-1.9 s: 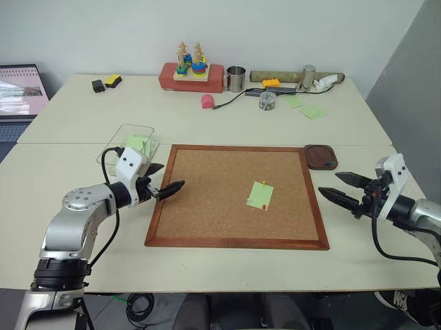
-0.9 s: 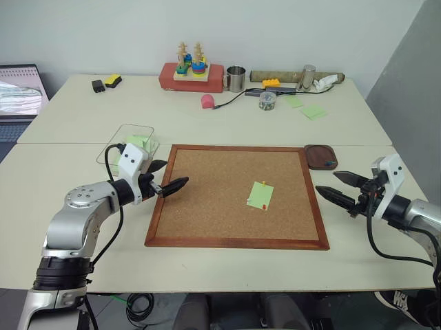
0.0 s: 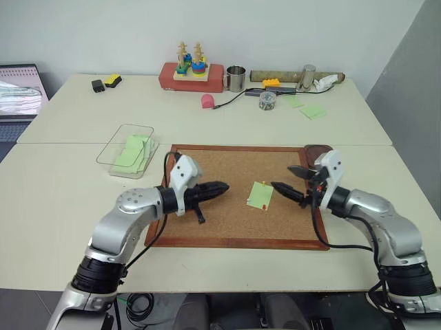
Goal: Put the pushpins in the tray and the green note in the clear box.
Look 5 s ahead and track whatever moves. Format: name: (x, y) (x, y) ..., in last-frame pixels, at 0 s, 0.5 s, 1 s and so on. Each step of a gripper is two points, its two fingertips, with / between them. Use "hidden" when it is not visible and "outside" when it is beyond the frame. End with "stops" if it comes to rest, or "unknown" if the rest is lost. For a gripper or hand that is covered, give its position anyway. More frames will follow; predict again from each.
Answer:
yellow pushpin: (263, 183) (263, 183) (263, 183) hidden hidden hidden hidden hidden hidden hidden (328, 164)
left gripper: (229, 187)/(227, 185) (228, 202)/(227, 200) stops
right gripper: (271, 183)/(287, 168) (260, 186)/(277, 172) (255, 186)/(269, 174) (258, 183)/(264, 178) (263, 177)/(266, 175) (272, 165)/(275, 163) (311, 162)/(313, 160) (313, 158)/(325, 152) (289, 177)/(305, 163) (270, 196)/(285, 179) (254, 213)/(266, 195)

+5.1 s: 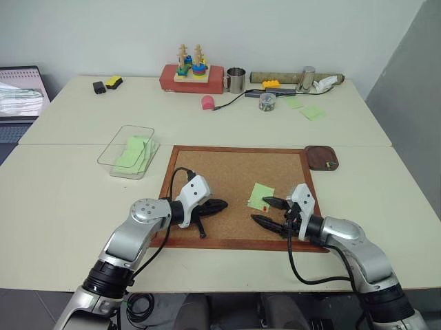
red pushpin: (265, 208) hidden hidden hidden hidden hidden hidden (317, 161) stops
green paper note: (260, 196) (260, 196) (262, 198) (262, 199) (262, 199) (262, 199) (262, 199) (262, 199) (262, 198) (265, 188) (276, 177)
left gripper: (228, 205)/(227, 203) (228, 205)/(227, 203) (228, 206)/(227, 204) (228, 206)/(227, 204) (229, 206)/(227, 204) (228, 206)/(227, 204) (228, 206)/(227, 204) (227, 206)/(226, 204) (227, 206)/(226, 204) (227, 206)/(226, 204) (231, 196)/(227, 193)
right gripper: (251, 216)/(262, 199) (258, 208)/(260, 204) (257, 195)/(259, 192) (289, 162)/(291, 160) (315, 159)/(319, 156) (302, 161)/(315, 153) (259, 189)/(272, 171) (241, 207)/(251, 189) (242, 203)/(246, 195) (245, 190)/(247, 188) (257, 186)/(258, 183)

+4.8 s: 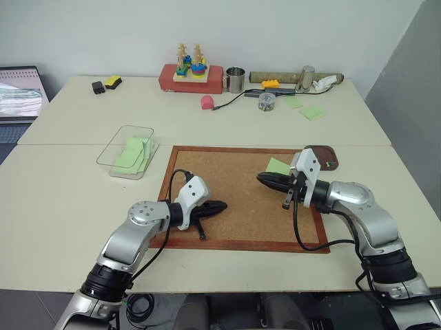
green paper note: (277, 173) (272, 186) (256, 184) (252, 183) (247, 181) (244, 175) (251, 164) (256, 176) (256, 179) (241, 166) (133, 133)
left gripper: (227, 206)/(226, 204) (239, 178)/(230, 172) (249, 182)/(236, 174) (250, 180)/(241, 175) (251, 178)/(246, 176) (248, 173)/(246, 172) (255, 161)/(253, 160) (263, 173)/(259, 170) (264, 177)/(260, 173) (247, 162)/(243, 160) (137, 132)/(133, 128)
right gripper: (256, 177)/(258, 175) (256, 203)/(256, 200) (242, 205)/(242, 202) (238, 204)/(238, 200) (234, 202)/(234, 199) (246, 187)/(247, 184) (295, 148)/(296, 145) (318, 144)/(320, 142) (314, 151)/(327, 146) (305, 139)/(325, 130) (257, 151)/(273, 128)

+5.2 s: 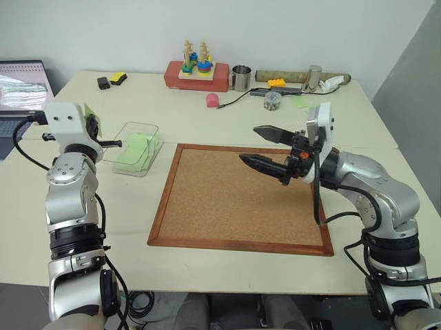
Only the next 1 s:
green paper note: (92, 121) (130, 149) (128, 150)
left gripper: (95, 121)/(91, 117) (118, 128)/(92, 126) (179, 146)/(153, 131)
right gripper: (239, 156)/(253, 129) (238, 153)/(252, 127) (265, 162)/(280, 138)

